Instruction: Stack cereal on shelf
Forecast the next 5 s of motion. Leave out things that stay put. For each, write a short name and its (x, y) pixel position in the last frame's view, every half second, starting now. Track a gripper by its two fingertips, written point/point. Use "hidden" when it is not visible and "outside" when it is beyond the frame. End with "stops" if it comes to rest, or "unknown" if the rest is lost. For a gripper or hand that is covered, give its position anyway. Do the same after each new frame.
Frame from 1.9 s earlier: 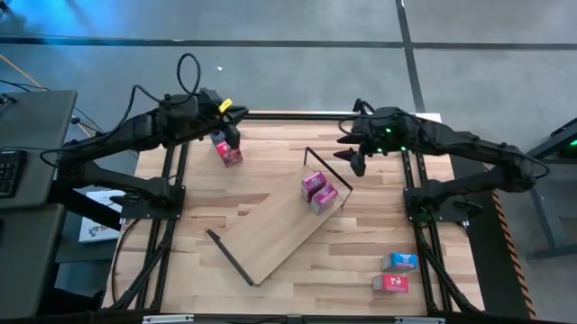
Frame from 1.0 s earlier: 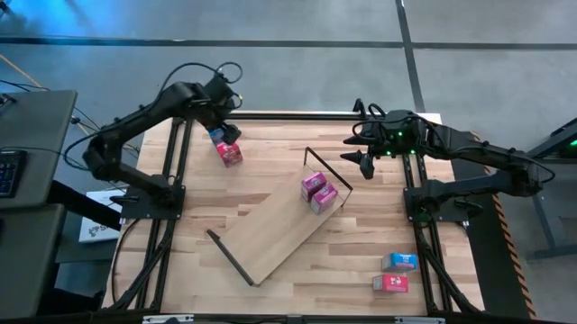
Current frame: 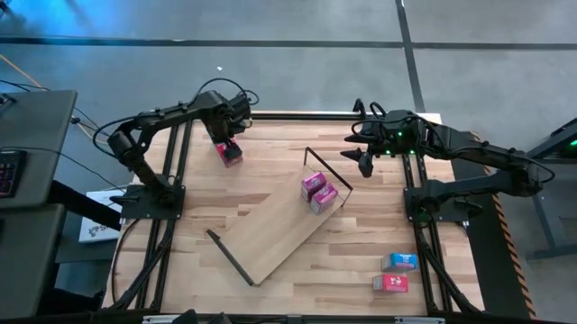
pink cereal box: (229, 154) (229, 154) (229, 153) (234, 146) (256, 174) (285, 207) (302, 219) stops
robot's left gripper: (220, 142)/(229, 156) (221, 147)/(230, 158) (224, 149)/(229, 156) (227, 141)/(231, 148) (250, 162)/(254, 170) (279, 211)/(284, 219) (291, 214)/(297, 222) (291, 216)/(297, 224) (292, 218)/(298, 225) (291, 216)/(299, 225) (291, 211)/(300, 222)

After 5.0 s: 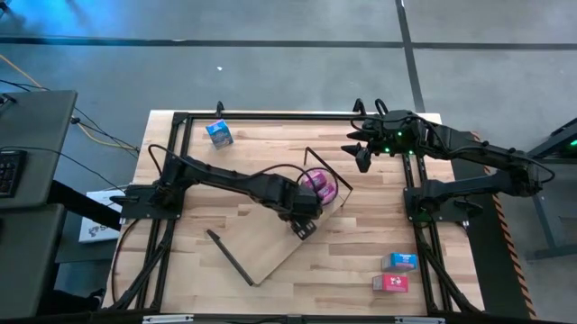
robot's left gripper: (291, 211)/(300, 222) (293, 203)/(301, 215) (274, 164)/(282, 178) (262, 165)/(262, 180) (259, 161)/(260, 176) (258, 158)/(260, 172) stops
robot's right gripper: (341, 147)/(346, 137) (340, 146)/(346, 137) (345, 155)/(346, 144) (343, 153)/(343, 142) (354, 181)/(347, 173) (380, 238)/(380, 226) (391, 267)/(393, 252) (395, 275)/(401, 258) (404, 311)/(403, 289) (397, 295)/(398, 272) (392, 295)/(393, 271)

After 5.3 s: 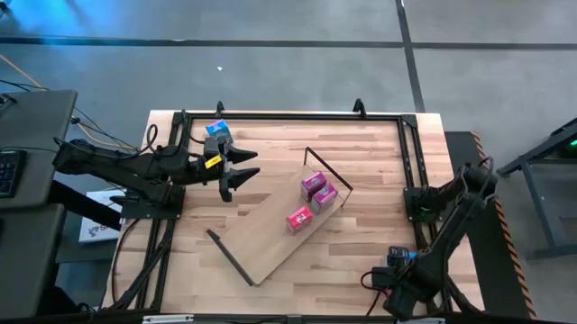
pink cereal box: (390, 283) (390, 283) (382, 285) (357, 271) (319, 242) (298, 219) (285, 198) (289, 199) (293, 203) stops
robot's left gripper: (258, 155)/(260, 169) (258, 155)/(260, 169) (258, 155)/(260, 169) (247, 148)/(248, 162) (244, 148)/(244, 161) (244, 147)/(244, 160) (244, 146)/(244, 160) (243, 142)/(244, 155) stops
robot's right gripper: (392, 296)/(391, 272) (392, 292)/(391, 276) (392, 293)/(391, 283) (366, 271)/(365, 262) (325, 245)/(324, 236) (307, 223)/(306, 214) (291, 202)/(290, 193) (296, 200)/(294, 191) (300, 204)/(296, 195) stops

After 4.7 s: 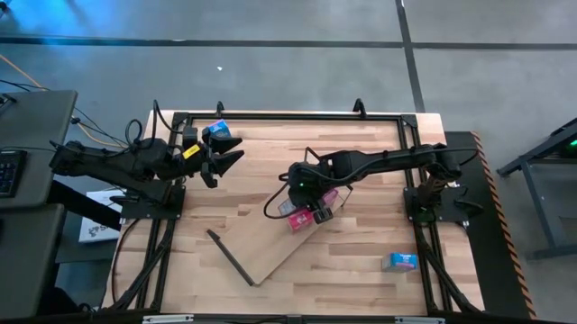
robot's left gripper: (242, 140)/(244, 152) (242, 140)/(244, 152) (242, 141)/(244, 152) (242, 141)/(244, 152) (243, 141)/(244, 153) (245, 146)/(246, 159) (246, 150)/(246, 165) (245, 147)/(246, 162) (244, 146)/(246, 160) (244, 145)/(246, 160) (239, 144)/(240, 158)
robot's right gripper: (301, 206)/(298, 198) (302, 210)/(297, 199) (299, 210)/(295, 199) (300, 209)/(294, 194) (299, 199)/(294, 183) (331, 219)/(331, 218) (346, 248)/(346, 248) (318, 246)/(318, 246) (311, 228)/(311, 228) (311, 222)/(311, 222) (336, 228)/(336, 228)

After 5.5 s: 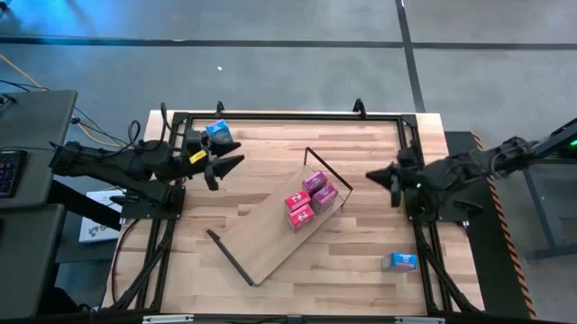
blue cereal box: (219, 134) (219, 134) (219, 134) (219, 134) (219, 134) (219, 134) (219, 134) (223, 129) (242, 153) (254, 192) (266, 225)
robot's left gripper: (241, 145)/(244, 156) (223, 121)/(234, 126) (205, 118)/(220, 124) (212, 121)/(224, 129) (210, 127)/(222, 137) (212, 129)/(224, 138) (214, 130)/(222, 138) (216, 129)/(220, 133) (237, 143)/(241, 147) (242, 189)/(245, 195) (253, 223)/(257, 228)
robot's right gripper: (365, 176)/(365, 176) (364, 159)/(364, 159) (355, 158)/(355, 158) stops

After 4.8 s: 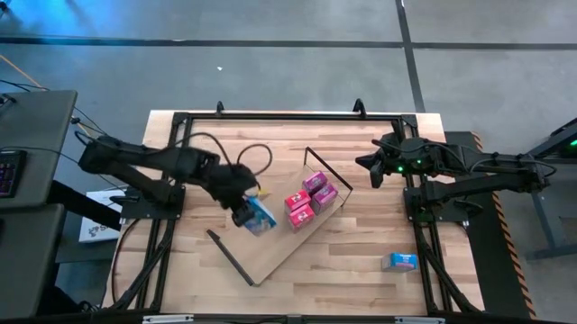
blue cereal box: (259, 217) (276, 238) (279, 238) (280, 238) hidden hidden (281, 239) stops
robot's left gripper: (248, 210)/(252, 215) (267, 233)/(271, 239) (270, 234)/(275, 240) (271, 233)/(277, 239) (271, 232)/(277, 239) (272, 232)/(281, 242) (270, 225)/(280, 237) (259, 168)/(268, 181) (256, 157)/(260, 163) (256, 129)/(257, 130) (257, 124)/(257, 124)
robot's right gripper: (355, 160)/(355, 160) (355, 163)/(355, 163) (355, 162)/(355, 162) (356, 161)/(356, 161) (356, 161)/(356, 161) (356, 160)/(356, 160) (356, 161)/(356, 161) (354, 158)/(354, 158) (353, 173)/(352, 164) (382, 223)/(383, 211) (403, 258)/(405, 243)

